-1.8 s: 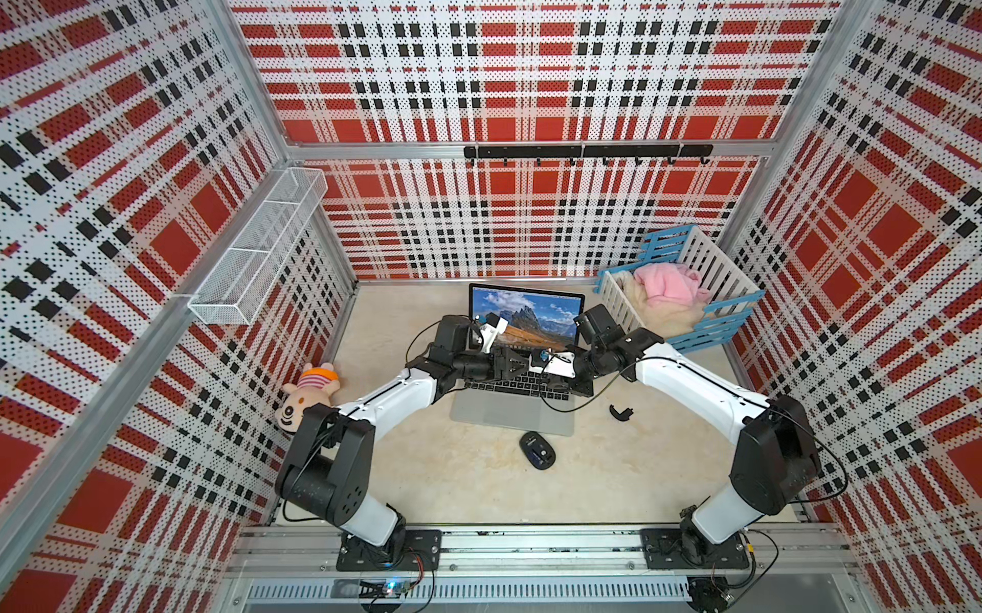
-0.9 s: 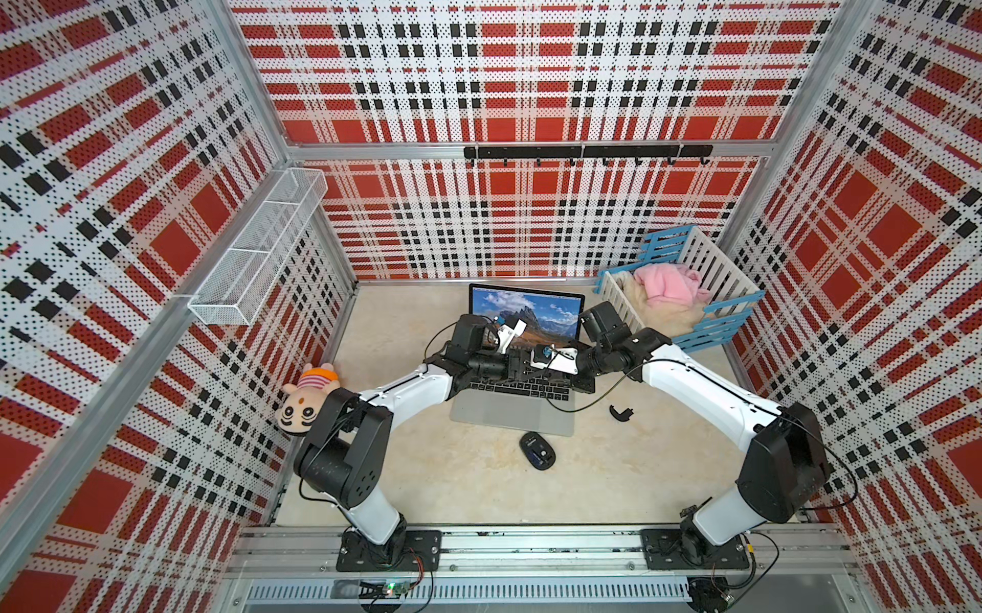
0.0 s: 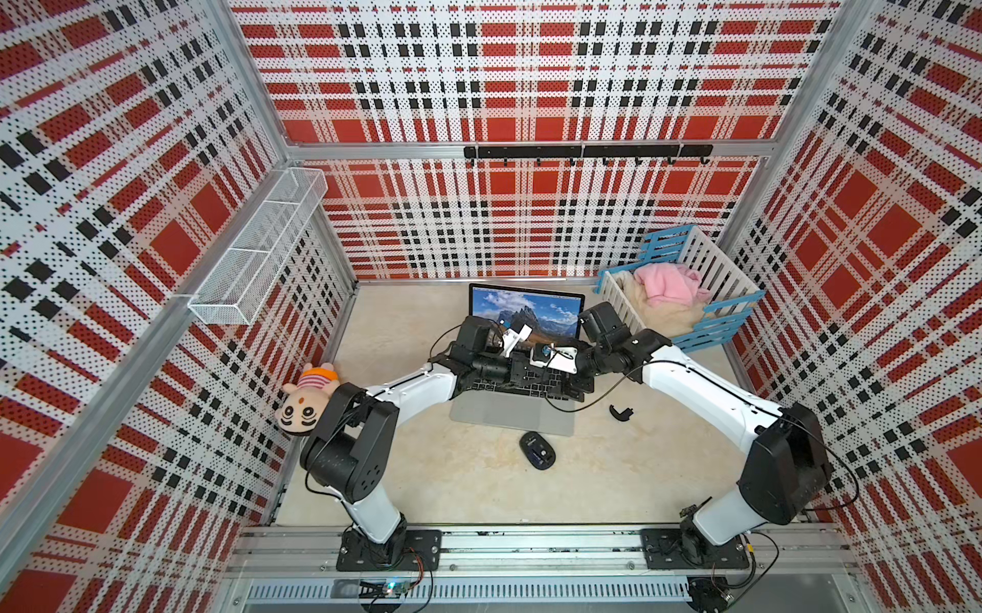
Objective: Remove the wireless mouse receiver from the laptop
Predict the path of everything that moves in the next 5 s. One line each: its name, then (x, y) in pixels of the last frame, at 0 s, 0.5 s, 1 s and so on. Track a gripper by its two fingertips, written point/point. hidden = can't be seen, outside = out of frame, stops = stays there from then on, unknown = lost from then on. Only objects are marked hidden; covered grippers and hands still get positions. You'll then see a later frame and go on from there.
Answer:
robot's left gripper: (546, 377)/(547, 376) (534, 356)/(535, 356) (533, 338)/(534, 338) (538, 344)/(539, 345) (532, 340)/(533, 341) (532, 340)/(532, 341) stops
robot's right gripper: (550, 393)/(552, 357) (560, 322)/(582, 301) (557, 317)/(566, 313) (541, 330)/(544, 327) (538, 337)/(540, 336) (532, 343)/(534, 341) stops

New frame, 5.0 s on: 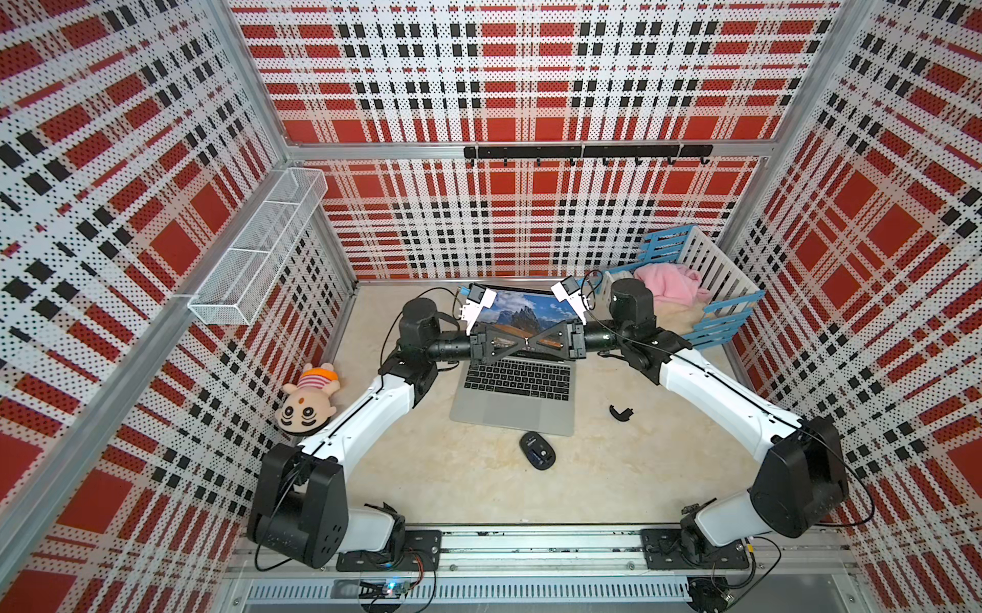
tiny USB receiver: (529, 340) (529, 340) (542, 340) (571, 358) (580, 369) stops
robot's left gripper: (525, 343)/(525, 343) (524, 344)/(524, 344) (513, 340)/(517, 345) (538, 383)/(549, 409) (535, 414)/(531, 453) (547, 417)/(538, 454) (549, 420)/(542, 457) (556, 416)/(552, 454) (542, 423)/(540, 464) (537, 428)/(536, 468) (545, 433)/(544, 459)
robot's right gripper: (529, 343)/(530, 342) (528, 343)/(528, 343) (536, 343)/(537, 342) (579, 361)/(582, 360) (583, 372)/(586, 371) stops

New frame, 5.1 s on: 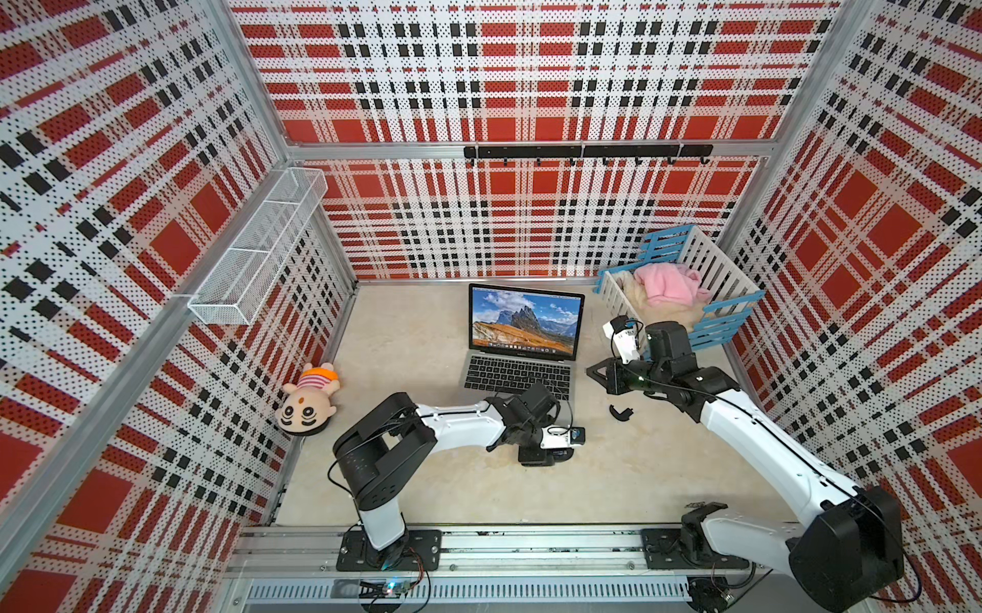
black wireless mouse: (552, 449) (569, 454) stops
tiny USB receiver: (586, 371) (592, 382) (591, 382) (589, 386) (588, 395) (587, 396) (586, 397) (586, 397) hidden hidden hidden
robot's left gripper: (553, 438)/(552, 464) (572, 441)/(577, 473) (562, 440)/(571, 472) (555, 441)/(565, 472) (556, 436)/(564, 469) (567, 441)/(573, 475) (568, 435)/(576, 476) (579, 441)/(582, 478) (578, 445)/(581, 478) (575, 447)/(579, 472) (573, 445)/(577, 470)
robot's right gripper: (589, 371)/(591, 371) (595, 382)/(598, 381) (594, 382)/(597, 382) (593, 387)/(596, 387) (590, 396)/(593, 396) (589, 397)/(592, 397) (588, 398)/(591, 398) (588, 398)/(591, 398) (594, 401)/(597, 401) (595, 422)/(599, 422) (594, 437)/(597, 437)

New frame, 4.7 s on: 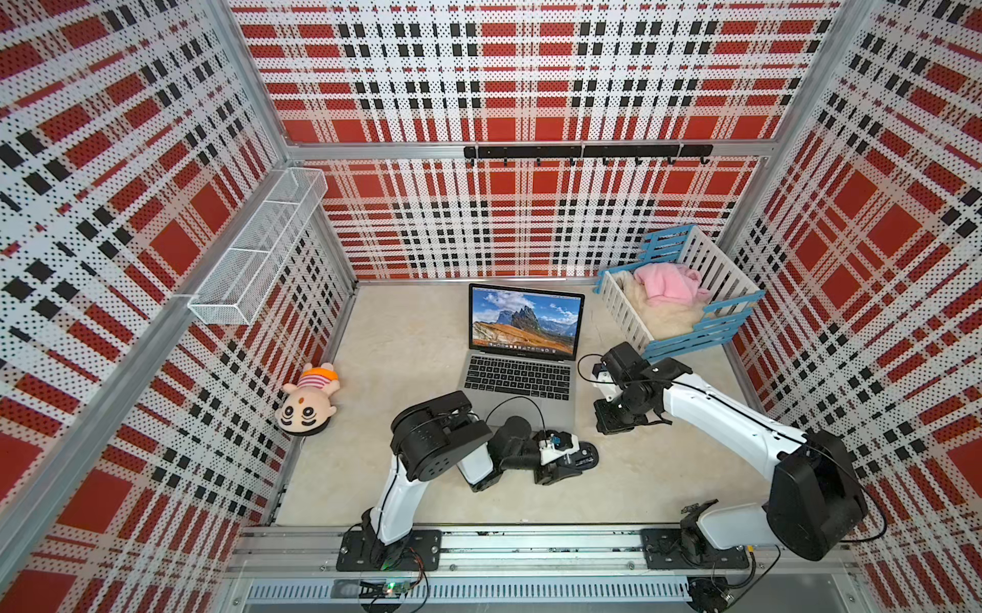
robot's right gripper: (599, 429)/(602, 428) (593, 446)/(596, 445) (590, 450)/(593, 449) (587, 445)/(590, 444) (586, 445)/(589, 444) (583, 443)/(589, 441) (580, 443)/(588, 440) (581, 443)/(590, 440) (595, 419)/(608, 417) (610, 414)/(625, 410) (608, 414)/(619, 410)

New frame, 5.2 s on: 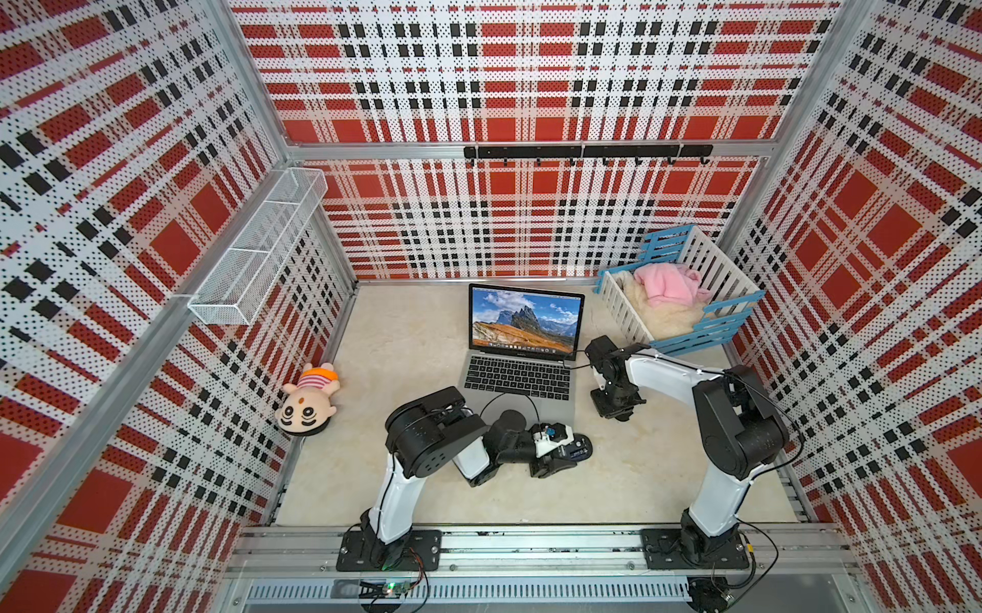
black battery cover: (620, 414) (620, 412) (589, 392) (575, 397) (578, 425) (575, 434) (572, 429) (567, 403) (564, 381) (562, 371) (557, 371)
robot's left gripper: (568, 439)/(573, 463) (567, 439)/(573, 463) (567, 439)/(572, 463) (566, 439)/(571, 463) (560, 438)/(566, 462) (556, 439)/(561, 463) (555, 437)/(560, 464) (536, 423)/(550, 460) (525, 360)/(536, 376) (537, 372)/(539, 382) (545, 383)/(543, 386)
robot's right gripper: (609, 414)/(616, 411) (610, 411)/(613, 410) (586, 388)/(588, 388) (577, 393)/(578, 393) (580, 421)/(581, 421) (576, 433)/(577, 434) (572, 430)/(572, 431) (572, 396)/(573, 397) (568, 373)/(569, 373) (559, 371)/(559, 372) (556, 370)/(556, 370)

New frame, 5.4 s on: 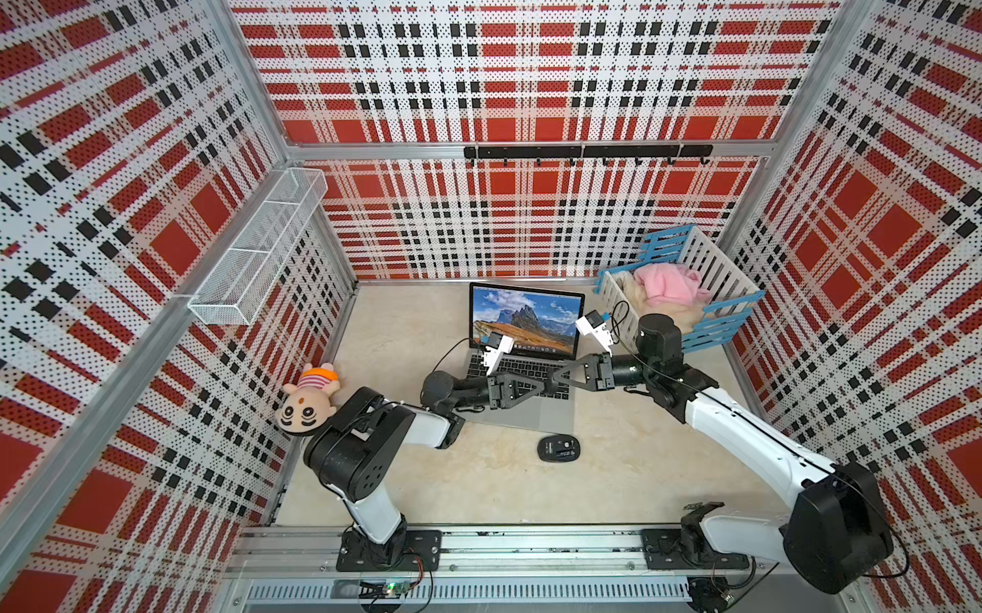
black battery cover: (552, 380) (554, 380) (552, 377) (554, 377) (566, 378) (571, 392) (572, 403) (574, 405) (575, 408) (578, 421) (580, 429)
robot's left gripper: (544, 383)/(543, 385) (544, 384)/(544, 384) (542, 381)/(542, 381) (542, 381)/(542, 381) (530, 380)/(529, 380) (531, 400)/(534, 404) (541, 422)/(556, 453) (542, 432)/(553, 471) (547, 434)/(555, 473) (552, 435)/(558, 469) (552, 437)/(557, 462)
robot's right gripper: (554, 377)/(554, 377) (554, 377)/(555, 378) (553, 383)/(555, 384) (553, 383)/(554, 383) (562, 378)/(562, 379) (576, 395)/(577, 395) (580, 404)/(581, 404) (580, 404)/(581, 404) (579, 409)/(580, 410) (582, 429)/(583, 430) (580, 435)/(582, 436)

